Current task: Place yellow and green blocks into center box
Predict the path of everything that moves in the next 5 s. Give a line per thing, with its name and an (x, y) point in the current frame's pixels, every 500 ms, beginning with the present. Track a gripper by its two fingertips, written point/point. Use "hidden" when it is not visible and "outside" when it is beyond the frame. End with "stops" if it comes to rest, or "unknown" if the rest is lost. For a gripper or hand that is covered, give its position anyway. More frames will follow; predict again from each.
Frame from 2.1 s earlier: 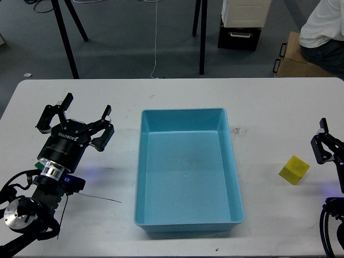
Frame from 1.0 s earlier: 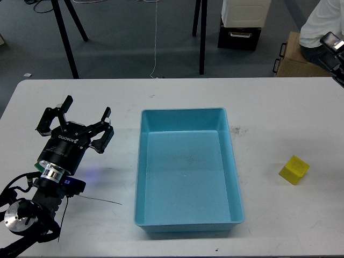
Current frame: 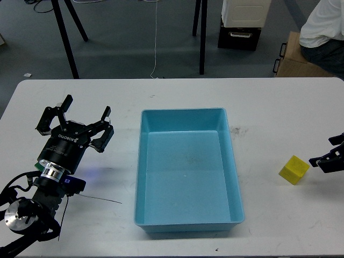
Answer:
yellow block: (294, 170) (294, 170) (294, 170) (294, 170) (268, 152) (233, 126) (196, 130) (189, 152) (188, 167) stops
robot's left gripper: (75, 98)/(110, 109) (79, 97)/(114, 108) (79, 99)/(114, 109) (79, 99)/(113, 110) (79, 100)/(113, 110) (78, 100)/(113, 110) (78, 100)/(113, 111) (77, 100)/(112, 110) (81, 96)/(116, 112) (38, 70)/(69, 97) (39, 71)/(37, 89)
robot's right gripper: (311, 157)/(330, 138) (296, 173)/(312, 152) (289, 174)/(304, 154) (290, 177)/(302, 161) (296, 168)/(298, 165) (275, 85)/(277, 83) (197, 126)/(198, 123) (184, 165)/(185, 154) (187, 175)/(192, 148) (182, 143)/(193, 119) (109, 71)/(130, 61)

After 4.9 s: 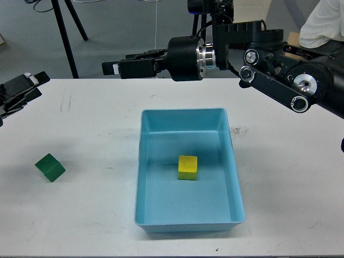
green block: (50, 168) (50, 168) (50, 168) (50, 168) (50, 168) (50, 168) (49, 166) (49, 158) (71, 108) (176, 106) (181, 143)
robot's left gripper: (34, 65)/(37, 87) (54, 96)/(33, 89) (65, 146)/(46, 124) (71, 163)/(55, 141) (62, 165)/(44, 145) (59, 165)/(41, 146) (55, 170)/(42, 156) (54, 160)/(49, 156) (83, 104)/(79, 99) (186, 112)/(184, 104) (184, 148)/(183, 140)
robot's right gripper: (115, 76)/(135, 64) outside/(153, 9) outside/(277, 17) (338, 52)/(317, 75) (343, 52)/(320, 75) (343, 54)/(320, 76) outside/(320, 77) (341, 56)/(318, 78) outside outside outside

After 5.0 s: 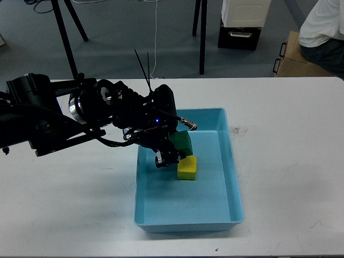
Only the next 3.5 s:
green block: (181, 144) (185, 150) (190, 156) (193, 159) stops
robot's left gripper: (184, 148)/(183, 140) (195, 158)/(193, 148) (194, 165)/(190, 144) (195, 169)/(189, 140) (221, 102)/(203, 79) outside/(121, 8) (73, 28)/(102, 57) (75, 88)/(110, 100)
robot's right gripper: outside outside outside outside outside outside/(341, 68) outside/(318, 67) outside/(314, 110)

